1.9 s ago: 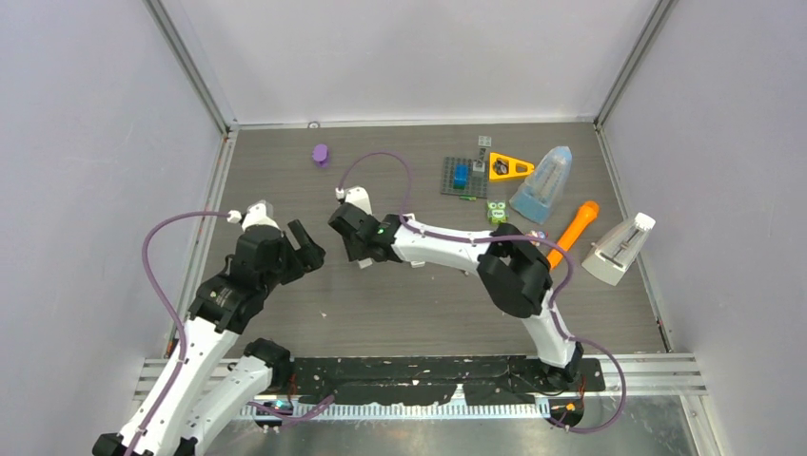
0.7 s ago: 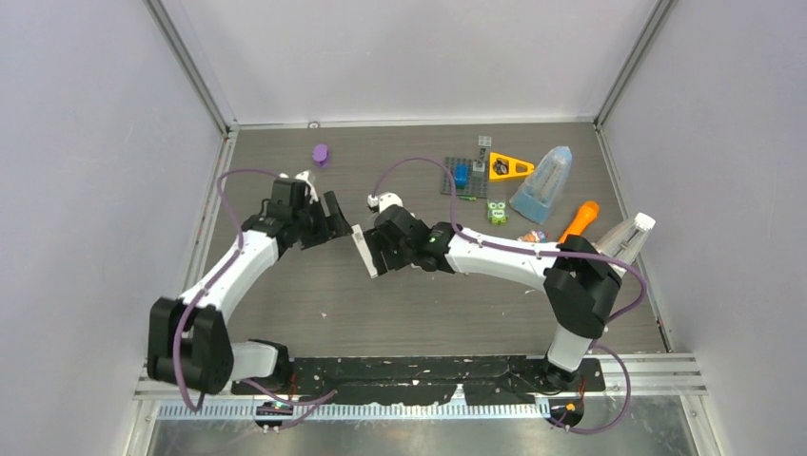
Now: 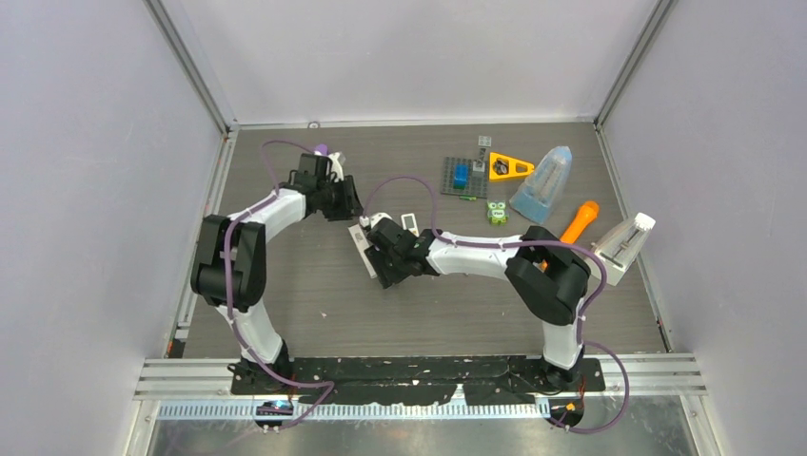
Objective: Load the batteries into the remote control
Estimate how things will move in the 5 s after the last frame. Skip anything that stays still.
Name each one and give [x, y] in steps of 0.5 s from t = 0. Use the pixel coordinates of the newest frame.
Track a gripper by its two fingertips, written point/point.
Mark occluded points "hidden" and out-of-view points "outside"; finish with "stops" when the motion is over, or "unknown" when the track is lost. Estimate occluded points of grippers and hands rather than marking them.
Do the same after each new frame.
robot's left gripper: [354, 216]/[365, 214] [355, 220]/[366, 217] [356, 221]/[361, 220] [360, 219]/[360, 219] [360, 218]/[361, 218] [354, 220]/[363, 217] [349, 209]/[362, 206] [350, 223]/[358, 222] [351, 227]/[356, 226] [345, 224]/[358, 221] [349, 229]/[356, 228]

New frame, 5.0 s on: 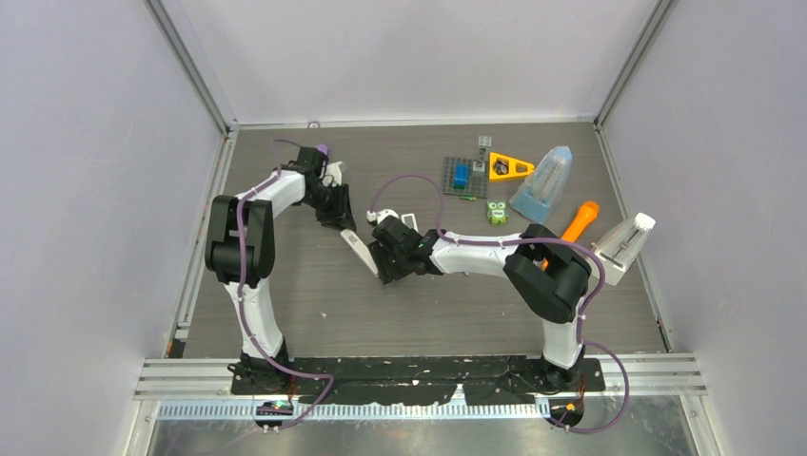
slim white bar: [361, 252] [359, 253] [359, 252] [359, 251] [359, 251] [360, 252] [348, 253] [342, 253] stops
white remote control: [412, 241] [412, 241] [412, 241] [412, 241] [412, 241] [412, 241] [411, 240] [410, 237] [400, 238] [377, 233] [366, 232]
robot's left gripper: [349, 229]/[356, 228] [349, 230]/[355, 229] [352, 227]/[353, 227] [346, 216]/[356, 214] [335, 236]/[357, 227] [349, 248]/[372, 238] [342, 245]/[353, 242] [326, 250]/[349, 243] [339, 245]/[361, 234] [360, 232]/[380, 219] [364, 244]/[381, 231]
robot's right gripper: [382, 275]/[396, 268] [382, 275]/[397, 268] [384, 275]/[394, 270] [386, 273]/[402, 266] [407, 245]/[435, 239] [415, 255]/[443, 249] [410, 256]/[436, 250] [411, 256]/[424, 253] [410, 262]/[418, 259] [387, 266]/[394, 260] [388, 262]/[395, 256]

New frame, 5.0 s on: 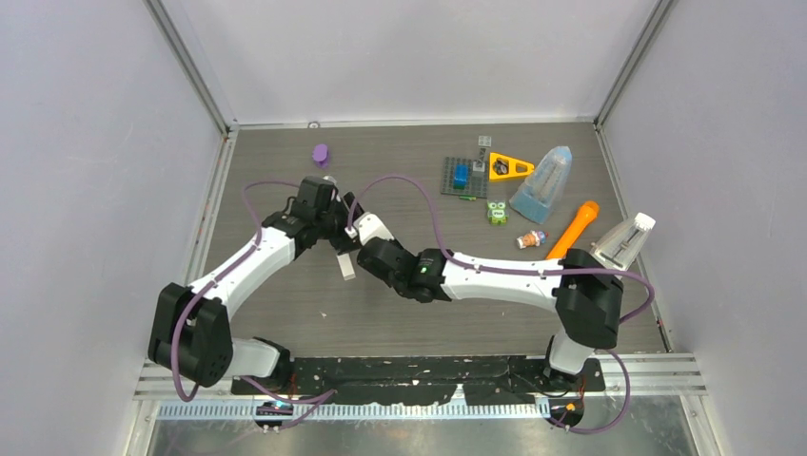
white remote control: [366, 232] [366, 233] [379, 210] [380, 201] [376, 200] [375, 198] [373, 199] [373, 204] [377, 208] [377, 212] [373, 223]
white battery cover: hidden hidden [397, 219] [397, 216] [395, 215] [395, 213] [395, 215] [398, 222] [404, 231] [407, 234] [412, 247]
robot's left gripper: [365, 244]/[381, 232] [374, 240]/[379, 236] [381, 205]/[385, 202] [382, 191]/[384, 188] [377, 187]/[378, 184] [375, 185]/[375, 181] [371, 185]/[371, 181] [370, 193]/[372, 189] [376, 196]/[378, 193] [374, 200]/[378, 197] [371, 213]/[376, 211]
robot's right gripper: [387, 262]/[394, 256] [384, 272]/[407, 252] [397, 236]/[424, 234] [390, 216]/[401, 227] [389, 207]/[396, 218] [389, 206]/[390, 210] [392, 206]/[395, 214] [395, 215]/[399, 222] [397, 220]/[404, 231] [400, 226]/[404, 233] [404, 235]/[405, 236]

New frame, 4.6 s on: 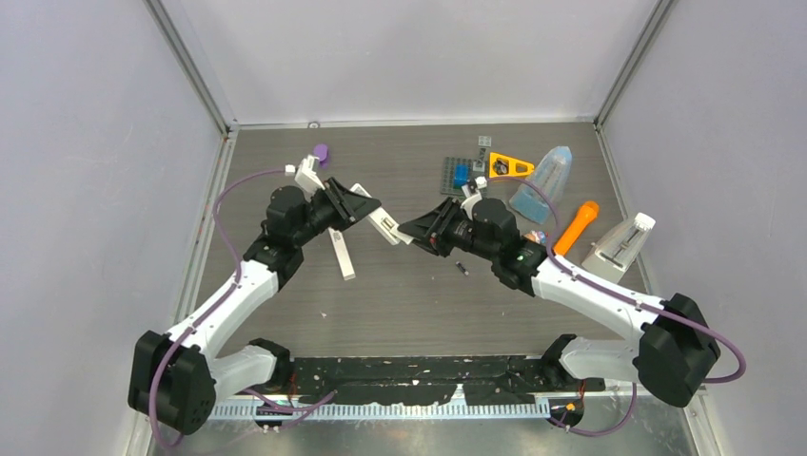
white remote control: [377, 214] [371, 225] [368, 233] [375, 237] [384, 247] [383, 247] [380, 246] [379, 243] [382, 234] stops
white battery cover: [407, 234] [414, 250] [419, 265] [420, 275] stops
small black battery: [462, 268] [462, 268] [462, 268] hidden [462, 268] hidden [454, 266] [426, 255] [419, 245] [392, 238] [397, 244]
robot's left gripper: [374, 204]/[378, 201] [368, 217]/[373, 215] [364, 223]/[370, 221] [375, 225]/[380, 224] [389, 237]/[392, 238] [387, 236]/[390, 238] [385, 235]/[388, 238] [382, 232]/[386, 235] [386, 221]/[388, 224] [384, 215]/[385, 216] [383, 213]/[383, 215]
robot's right gripper: [400, 227]/[403, 233] [408, 239]/[409, 240] [419, 267]/[421, 268] [427, 262]/[448, 265] [449, 259]/[471, 256] [453, 268]/[471, 263] [456, 269]/[458, 268] [423, 249]/[424, 248] [421, 246]/[421, 244] [392, 233]/[394, 232] [403, 243]/[405, 241]

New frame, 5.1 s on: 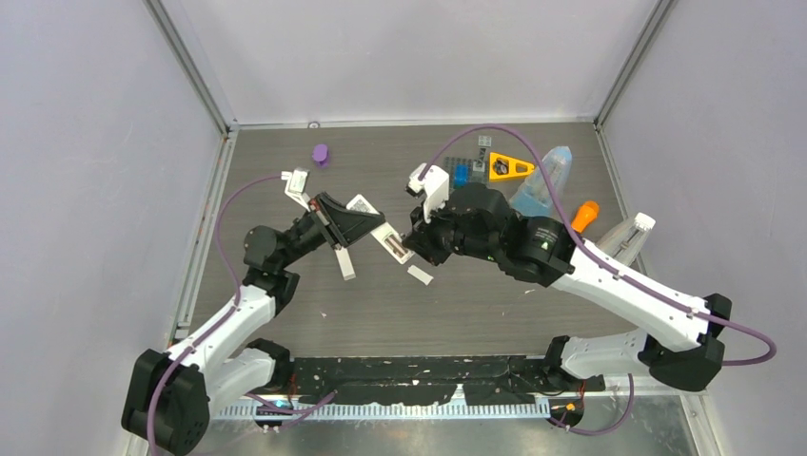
robot's left gripper: [382, 214]/[383, 216] [382, 217]/[383, 217] [380, 222]/[381, 220] [382, 227]/[383, 223] [383, 228]/[383, 223] [382, 227]/[381, 221] stops
robot's right gripper: [406, 241]/[407, 239] [410, 241]/[412, 239] [400, 252]/[402, 249] [397, 251]/[404, 244] [398, 248]/[424, 231] [405, 244]/[431, 239] [411, 237]/[426, 236] [408, 240]/[423, 239] [407, 241]/[421, 240] stops

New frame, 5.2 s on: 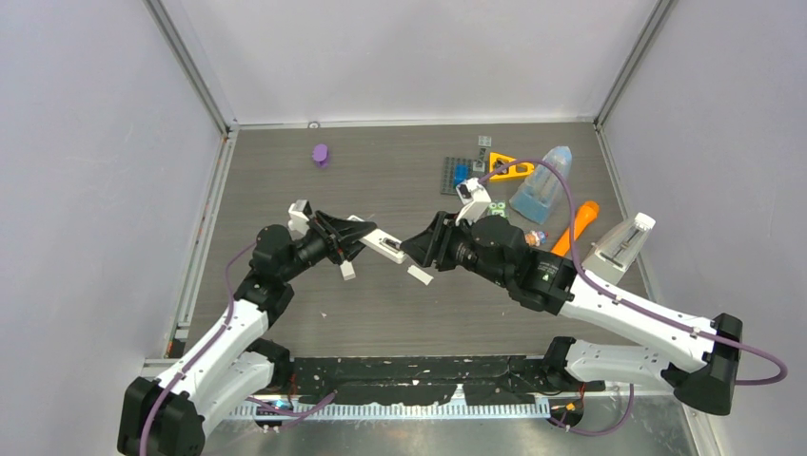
robot's right gripper: [402, 244]/[415, 243] [404, 244]/[410, 244] [408, 248]/[427, 248] [401, 242]/[423, 237] [396, 254]/[405, 252] [406, 237]/[430, 235] [455, 219]/[486, 223] [455, 204]/[488, 205] [455, 199]/[481, 199] stops

